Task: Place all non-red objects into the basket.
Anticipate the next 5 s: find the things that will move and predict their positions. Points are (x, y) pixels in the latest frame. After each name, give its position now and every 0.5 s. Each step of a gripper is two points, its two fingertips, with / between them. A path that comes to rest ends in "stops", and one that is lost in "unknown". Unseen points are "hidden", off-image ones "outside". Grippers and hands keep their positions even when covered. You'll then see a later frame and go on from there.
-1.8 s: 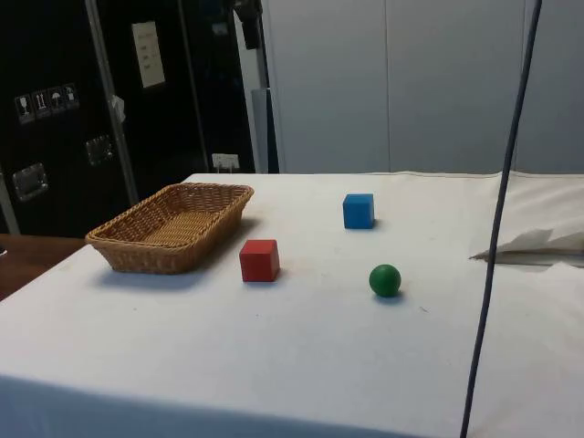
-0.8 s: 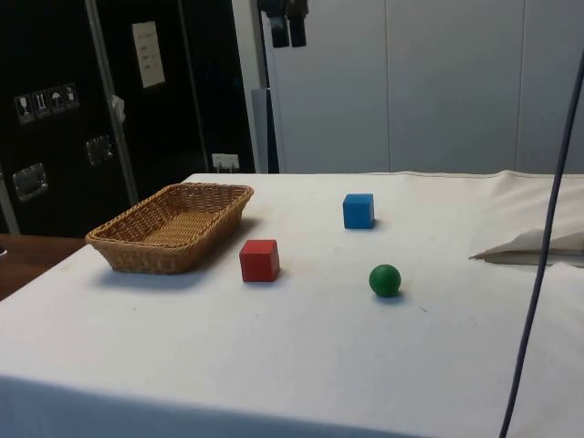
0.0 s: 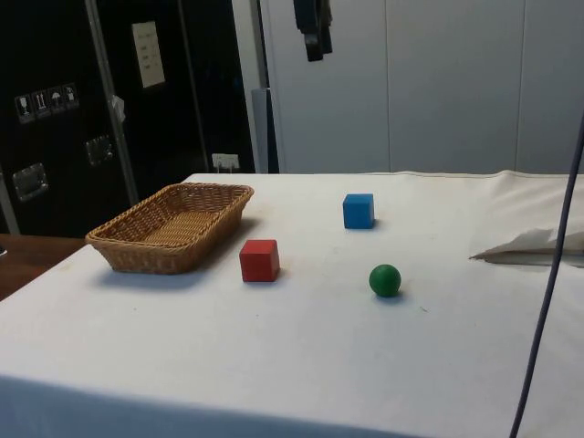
blue cube: (359, 211) (359, 211) (359, 211) (359, 211) (359, 211) (359, 211) (359, 211) (359, 211) (359, 211) (359, 210) (354, 200)
black robot gripper: (316, 59)/(326, 52) (323, 87)/(335, 77) (330, 117)/(343, 104) (337, 146)/(350, 132) (343, 170)/(356, 154) (348, 186)/(357, 167) (353, 197)/(361, 178) (355, 206)/(365, 188) (352, 215)/(363, 197) (354, 219)/(362, 204) (350, 210)/(357, 196)

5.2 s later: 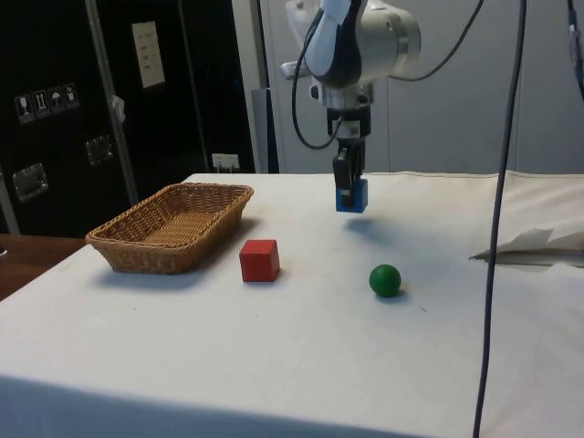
blue cube: (351, 195) (338, 177) (318, 162) (296, 149) (269, 143) (243, 156) (219, 171) (195, 187) (193, 207) (189, 218) (189, 218)
black robot gripper: (347, 204)/(355, 191) (333, 186)/(341, 172) (314, 171)/(322, 158) (291, 157)/(301, 144) (264, 152)/(274, 140) (237, 165)/(248, 152) (214, 181)/(225, 167) (190, 196)/(202, 182) (186, 214)/(200, 198) (180, 218)/(200, 199) (179, 213)/(203, 193)

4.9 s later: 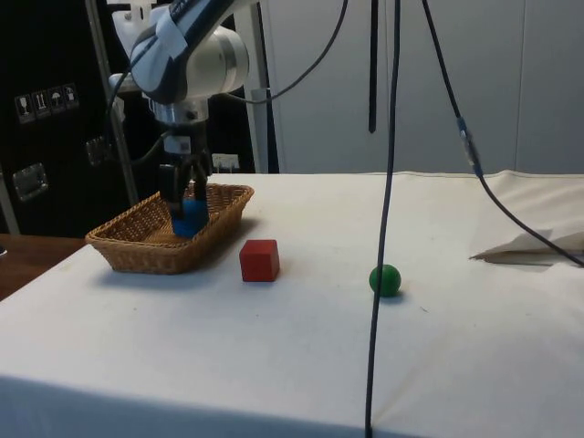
black robot gripper: (177, 218)/(201, 197) (189, 193)/(211, 176) (201, 169)/(222, 154) (213, 144)/(233, 132) (230, 130)/(249, 121) (254, 121)/(270, 113) (273, 123)/(287, 113) (289, 127)/(301, 115) (311, 142)/(321, 127) (340, 175)/(347, 154) (370, 207)/(374, 181)

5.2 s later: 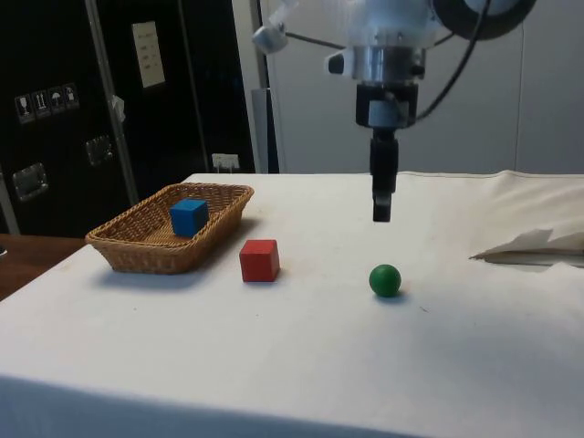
green ball: (385, 280) (385, 280) (385, 280) (385, 280) (385, 280) (383, 278) (379, 260) (360, 228) (333, 193) (301, 178) (271, 179)
black robot gripper: (381, 220)/(384, 192) (384, 244)/(387, 216) (387, 269)/(389, 240) (387, 284)/(389, 257) (384, 294)/(387, 270) (380, 295)/(384, 273) (375, 275)/(380, 255) (355, 243)/(363, 224) (326, 208)/(336, 191) (293, 191)/(305, 176) (262, 192)/(275, 177)

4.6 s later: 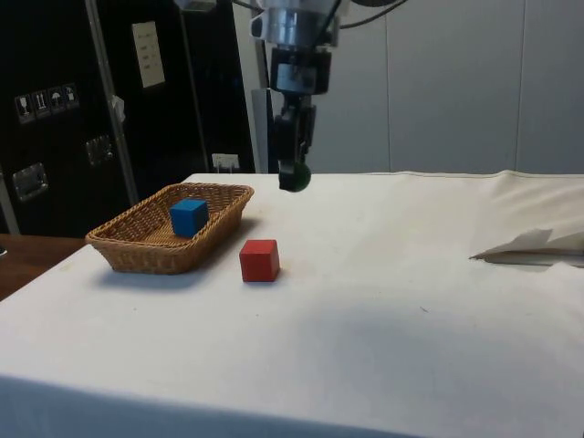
green ball: (295, 176) (265, 180) (235, 183) (209, 198) (184, 210) (186, 220) (188, 230) (190, 236) stops
black robot gripper: (287, 189)/(298, 174) (256, 193)/(269, 178) (226, 197)/(240, 182) (202, 210)/(215, 195) (178, 222)/(192, 206) (168, 229)/(187, 211) (159, 237)/(183, 217) (158, 231)/(185, 210) (175, 206)/(201, 188) (199, 182)/(222, 167) (215, 171)/(235, 157)

